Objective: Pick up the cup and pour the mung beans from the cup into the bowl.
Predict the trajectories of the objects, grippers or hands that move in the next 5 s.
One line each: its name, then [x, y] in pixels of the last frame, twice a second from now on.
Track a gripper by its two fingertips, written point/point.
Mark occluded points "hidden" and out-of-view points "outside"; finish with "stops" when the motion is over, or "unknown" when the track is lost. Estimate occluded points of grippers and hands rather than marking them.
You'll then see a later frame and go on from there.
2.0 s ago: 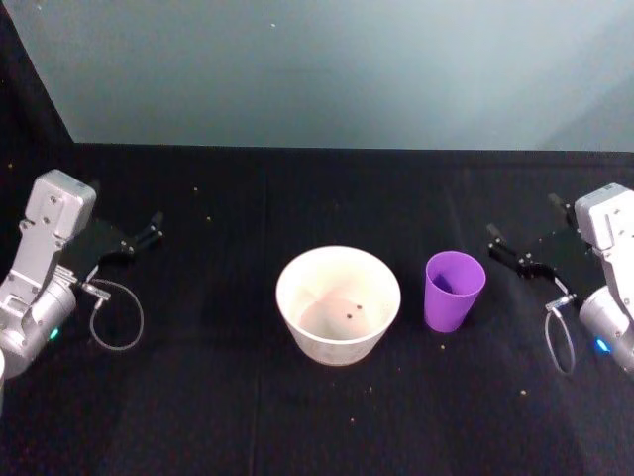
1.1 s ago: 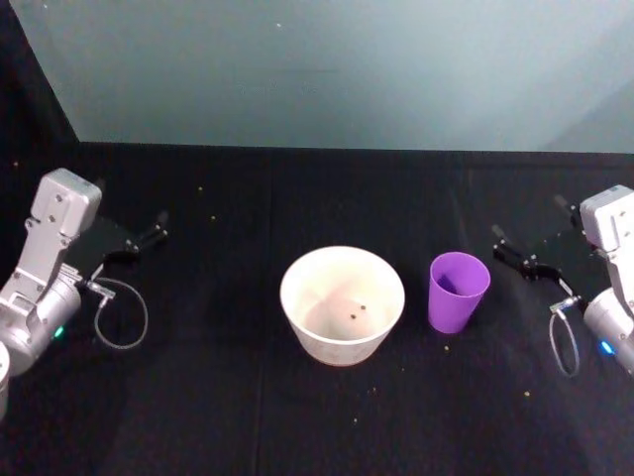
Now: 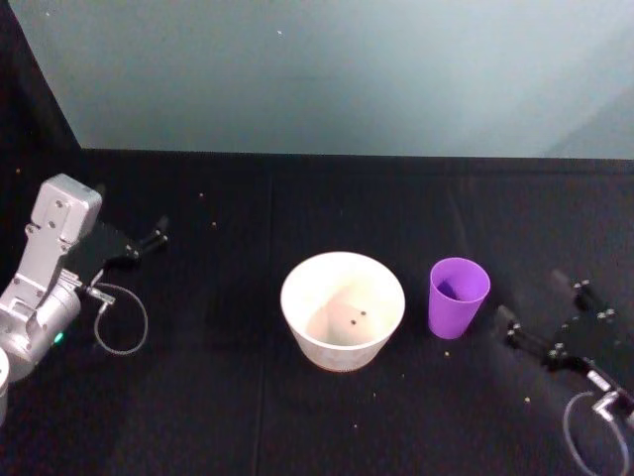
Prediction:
purple cup: [455, 292] [455, 292] [455, 292] [454, 290] [457, 284] [465, 271] [502, 181] [515, 151] stops
robot's right gripper: [503, 304]/[555, 269] [448, 314]/[496, 279] [427, 298]/[476, 266] [423, 287]/[472, 255] [427, 285]/[468, 258] [439, 260]/[476, 235] [479, 154]/[524, 128] [486, 137]/[532, 111] stops

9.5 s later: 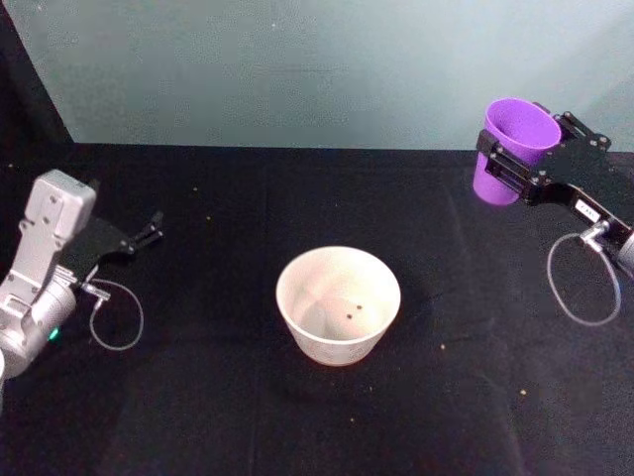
purple cup: [513, 150] [513, 152] [513, 153] [508, 153] [484, 144] [437, 169] [420, 192] [421, 200] [412, 212] [407, 222] [403, 225]
mung beans: hidden hidden hidden hidden hidden [443, 182] [436, 193] [423, 207] [407, 225] [395, 239] [385, 246]
robot's right gripper: [485, 140]/[531, 114] [485, 140]/[531, 114] [485, 140]/[531, 114] [485, 140]/[531, 114] [460, 131]/[503, 103] [404, 182]/[438, 141] [394, 218]/[410, 168] [391, 225]/[394, 176] [383, 240]/[378, 194] [382, 250]/[370, 208] [383, 251]/[369, 212]

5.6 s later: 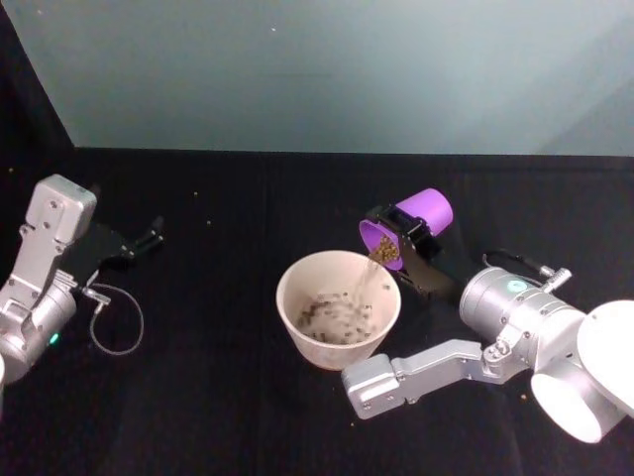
purple cup: [405, 227] [405, 227] [404, 225] [402, 218] [401, 217] [403, 216] [417, 214] [426, 204] [431, 219] [436, 242] [442, 264]
mung beans: [369, 275] [346, 302] [335, 316] stops
robot's right gripper: [387, 254]/[371, 216] [388, 254]/[370, 218] [388, 251]/[369, 217] [388, 249]/[365, 218] [386, 249]/[360, 223] [388, 248]/[360, 224] [394, 243]/[379, 208] [400, 221]/[421, 172] [404, 228]/[439, 189] [413, 247]/[447, 220] [414, 261]/[447, 235]

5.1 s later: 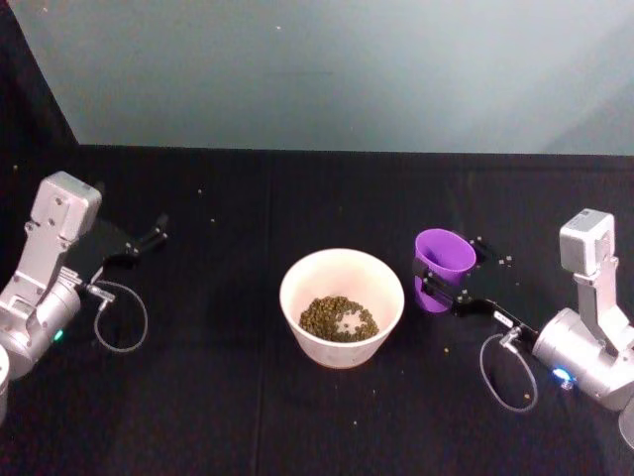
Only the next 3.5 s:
robot's right gripper: [413, 263]/[446, 237] [412, 267]/[445, 240] [411, 268]/[447, 239] [408, 267]/[454, 230] [447, 205]/[505, 172] [516, 192]/[587, 171] stops

